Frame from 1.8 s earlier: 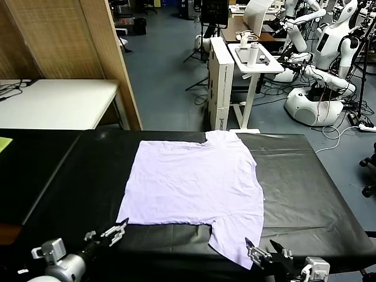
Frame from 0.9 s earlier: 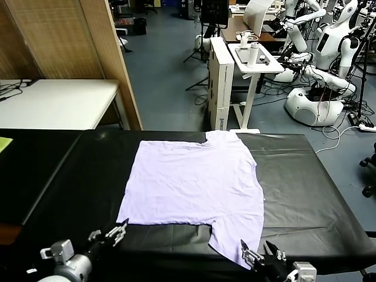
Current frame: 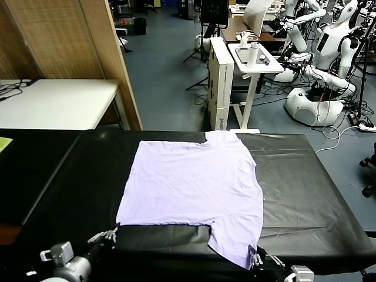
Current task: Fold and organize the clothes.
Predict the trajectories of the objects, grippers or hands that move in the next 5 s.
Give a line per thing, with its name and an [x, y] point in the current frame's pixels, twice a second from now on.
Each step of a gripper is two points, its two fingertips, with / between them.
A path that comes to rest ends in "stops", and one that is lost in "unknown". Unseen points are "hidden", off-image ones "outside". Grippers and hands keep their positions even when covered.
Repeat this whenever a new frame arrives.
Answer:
lavender T-shirt: [198, 190] [197, 194] [196, 198] [195, 192] [195, 184] [195, 179] [195, 179] [195, 179] [195, 179] [195, 180] [191, 190]
robot's left gripper: [120, 222]/[123, 222] [116, 225]/[118, 225] [114, 226]/[116, 225] [122, 196]/[124, 195] [127, 187]/[129, 186] [126, 186]/[127, 185] [127, 181]/[130, 180] [113, 191]/[134, 187] [114, 200]/[135, 195] [124, 201]/[126, 200] [114, 211]/[117, 211]
robot's right gripper: [254, 241]/[252, 241] [262, 253]/[260, 253] [257, 221]/[255, 221] [256, 194]/[254, 194] [254, 180]/[252, 180] [254, 177]/[252, 177] [262, 180]/[246, 179] [271, 199]/[248, 201] [267, 206]/[248, 209] [261, 211]/[259, 211] [259, 228]/[257, 229]

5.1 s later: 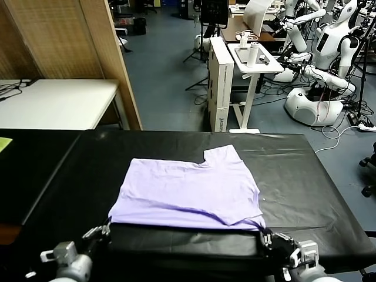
lavender T-shirt: [190, 193] [183, 205] [183, 205] [183, 206] [183, 206] [183, 206] [183, 206] [183, 206] [183, 205] [182, 203] [180, 206]
robot's left gripper: [111, 216]/[113, 216] [99, 231]/[104, 230] [83, 226]/[108, 221] [100, 182]/[122, 178] [113, 167]/[133, 163] [118, 168]/[137, 164] [120, 169]/[137, 166] [127, 168]/[131, 167] [128, 164]/[130, 164] [123, 163]/[125, 163] [115, 167]/[117, 166]
robot's right gripper: [258, 231]/[256, 232] [264, 236]/[247, 240] [267, 207]/[243, 213] [265, 165]/[244, 168] [253, 155]/[234, 157] [245, 155]/[226, 157] [239, 157]/[226, 159] [232, 159]/[229, 160] [232, 153]/[231, 153] [238, 154]/[237, 154] [242, 169]/[240, 170]

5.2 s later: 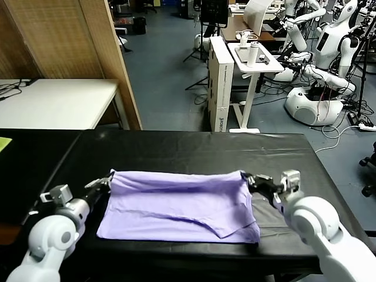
lavender T-shirt: [179, 208] [176, 216] [176, 219] [177, 219] [177, 219] [177, 219] [177, 219] [180, 216] [176, 210] stops
robot's left gripper: [114, 172]/[116, 172] [108, 188]/[110, 188] [102, 199]/[104, 198] [104, 211]/[106, 210] [81, 216]/[103, 206] [95, 197]/[115, 189] [108, 198]/[118, 195] [115, 194]/[117, 193] [116, 181]/[118, 180] [96, 185]/[117, 179] [97, 202]/[115, 196]
robot's right gripper: [242, 182]/[240, 182] [240, 203]/[238, 204] [241, 209]/[239, 210] [242, 207]/[238, 208] [256, 190]/[234, 196] [256, 183]/[236, 185] [248, 184]/[238, 185] [249, 179]/[247, 179] [244, 175]/[239, 175] [257, 171]/[236, 173] [260, 180]/[238, 183]

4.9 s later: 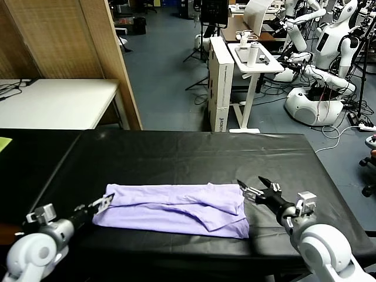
lavender T-shirt: [173, 210] [173, 210] [173, 210] [174, 210] [159, 209] [131, 208] [147, 208] [158, 207] [164, 207] stops
robot's left gripper: [98, 199]/[116, 193] [99, 201]/[116, 195] [103, 202]/[119, 196] [110, 200]/[116, 198] [100, 202]/[102, 201] [65, 198]/[68, 197] [122, 195]/[124, 195] [162, 194]/[164, 194] [184, 197]/[186, 197] [189, 196]/[191, 195] [184, 201]/[203, 197]
robot's right gripper: [260, 178]/[238, 181] [260, 184]/[238, 186] [258, 184]/[236, 187] [256, 183]/[235, 186] [257, 184]/[236, 186] [257, 185]/[235, 187] [261, 189]/[239, 191] [260, 191]/[238, 193] [260, 192]/[238, 194] [258, 192]/[236, 194] [243, 189]/[223, 192]

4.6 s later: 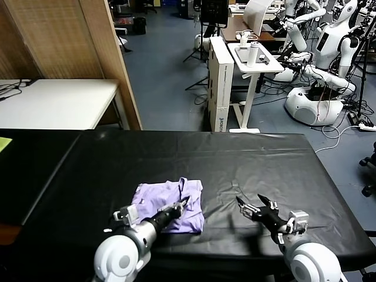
robot's left gripper: [190, 197]/[192, 197] [181, 199]/[200, 196] [148, 191]/[168, 187] [143, 193]/[163, 189] [142, 195]/[162, 191] [143, 196]/[163, 192] [143, 196]/[163, 192] [141, 198]/[162, 194] [138, 200]/[159, 196] [137, 201]/[158, 196] [130, 195]/[149, 190]
robot's right gripper: [257, 192]/[235, 194] [238, 188]/[218, 191] [208, 180]/[189, 190] [183, 188]/[168, 210] [175, 205]/[166, 223] [185, 211]/[183, 213] [210, 209]/[200, 221] [219, 185]/[199, 196] [207, 182]/[198, 185] [209, 183]/[207, 183] [228, 182]/[211, 188]

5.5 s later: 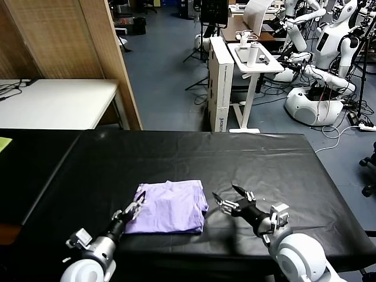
lavender T-shirt: [167, 207] [167, 207] [137, 203] [108, 198] [86, 194] [106, 195] [148, 203] [159, 206] [163, 205] [181, 201] [181, 201]
robot's left gripper: [132, 199]/[146, 190] [135, 202]/[148, 192] [140, 197]/[142, 196] [102, 192]/[105, 191] [55, 171]/[59, 171] [120, 182]/[123, 182] [184, 189]/[187, 188] [169, 179]/[191, 177] [148, 182]/[171, 180] [141, 185]/[164, 183] [129, 185]/[152, 183]
robot's right gripper: [233, 184]/[212, 191] [232, 185]/[211, 192] [233, 186]/[212, 192] [232, 188]/[211, 194] [232, 189]/[211, 195] [236, 193]/[215, 199] [230, 193]/[209, 198] [213, 198]/[194, 200] [201, 203]/[192, 204] [216, 194]/[212, 195] [241, 175]/[219, 183]

